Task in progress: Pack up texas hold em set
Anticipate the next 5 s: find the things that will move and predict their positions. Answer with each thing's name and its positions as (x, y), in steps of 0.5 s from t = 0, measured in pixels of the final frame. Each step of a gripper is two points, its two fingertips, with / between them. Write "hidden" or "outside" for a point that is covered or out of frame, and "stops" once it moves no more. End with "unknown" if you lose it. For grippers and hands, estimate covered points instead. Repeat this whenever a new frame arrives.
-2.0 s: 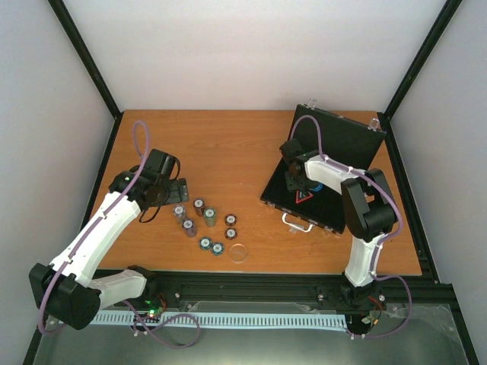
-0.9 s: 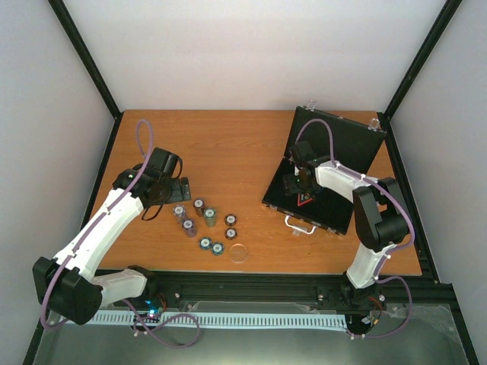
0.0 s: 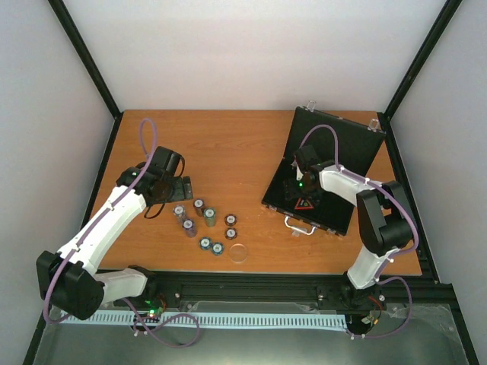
robot's right gripper: (286, 195)/(305, 195) (287, 196)/(306, 196) (285, 194)/(304, 194) (280, 189)/(299, 189) (283, 193)/(302, 192) (282, 188)/(303, 187) (286, 195)/(307, 193) (282, 200)/(303, 197) (278, 200)/(298, 197) (275, 200)/(295, 197) (273, 198)/(294, 195)

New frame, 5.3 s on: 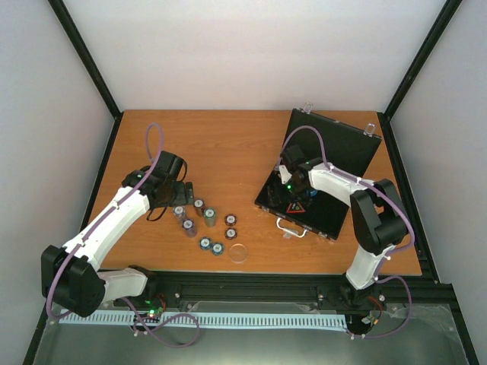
red and black triangular button: (295, 208) (302, 210) (308, 212) (308, 212) (309, 213) (310, 214) (310, 214) (310, 214) (307, 216) (302, 219) (297, 217)
robot's right gripper: (269, 203)/(288, 200) (275, 206)/(295, 202) (285, 208)/(306, 203) (287, 206)/(309, 201) (285, 207)/(306, 202) (288, 209)/(310, 203) (291, 205)/(314, 199) (294, 213)/(318, 206) (294, 215)/(318, 209) (287, 219)/(311, 214) (277, 211)/(299, 211)

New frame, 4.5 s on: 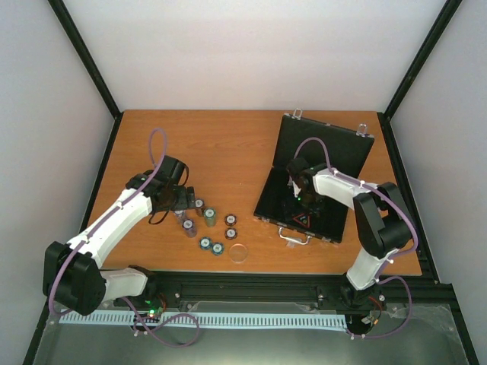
robot's right gripper: (286, 218)/(310, 215) (277, 211)/(299, 211) (285, 201)/(309, 199) (279, 200)/(300, 197) (276, 212)/(296, 210) (277, 214)/(297, 212) (271, 207)/(291, 206) (280, 211)/(301, 207) (285, 211)/(306, 206) (285, 211)/(302, 208) (290, 211)/(298, 209)

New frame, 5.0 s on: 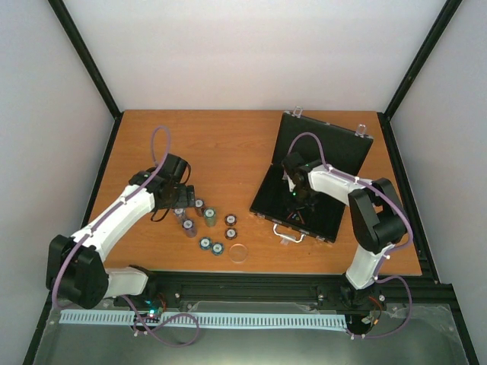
robot's left gripper: (161, 203)/(190, 200) (161, 202)/(190, 199) (160, 203)/(189, 200) (159, 204)/(188, 200) (159, 204)/(188, 200) (157, 203)/(187, 199) (151, 190)/(182, 186) stops
robot's right gripper: (290, 210)/(297, 209) (286, 207)/(288, 207) (281, 207)/(284, 207) (292, 209)/(295, 209) (287, 200)/(292, 199) (263, 203)/(288, 193) (238, 240)/(260, 221) (232, 260)/(252, 239) (229, 263)/(248, 243) (230, 261)/(244, 246) (236, 252)/(248, 239)

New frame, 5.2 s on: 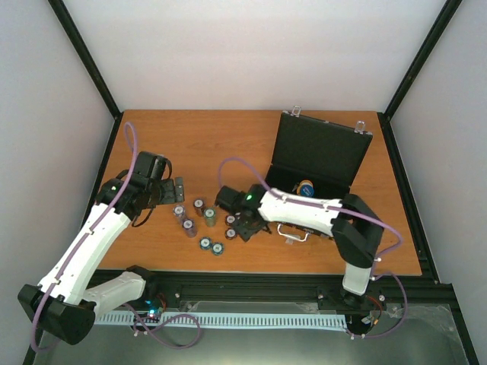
clear round dealer button: hidden (286, 208) (298, 212) (298, 211) (295, 210) (295, 208) (295, 208) (295, 208) hidden hidden hidden
robot's right gripper: (245, 232)/(259, 221) (283, 208)/(299, 202) (293, 208)/(310, 204) (291, 207)/(308, 203) (285, 210)/(311, 204) (274, 200)/(301, 195) (266, 202)/(292, 196) (237, 217)/(262, 205) (227, 226)/(251, 215) (223, 233)/(244, 222) (223, 237)/(243, 226)

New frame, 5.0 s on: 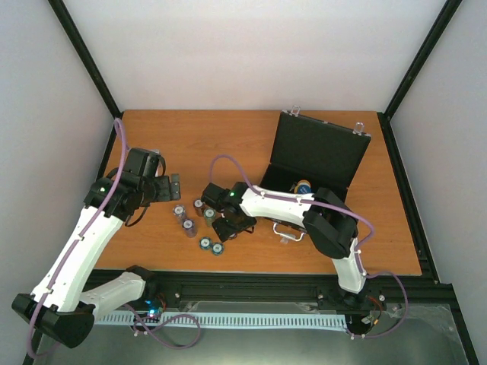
robot's left gripper: (145, 187)/(178, 185) (145, 188)/(177, 187) (145, 189)/(178, 188) (146, 190)/(178, 189) (146, 189)/(178, 189) (146, 190)/(178, 189) (146, 190)/(178, 189) (148, 190)/(180, 189) (159, 192)/(188, 191) (169, 194)/(196, 193) (170, 194)/(197, 194)
robot's right gripper: (223, 237)/(243, 226) (221, 239)/(239, 230) (221, 240)/(238, 231) (224, 239)/(238, 231) (226, 238)/(236, 232) (226, 237)/(236, 232) (229, 234)/(239, 229) (230, 213)/(241, 210) (247, 196)/(258, 193) (266, 181)/(277, 179) (271, 169)/(281, 167)

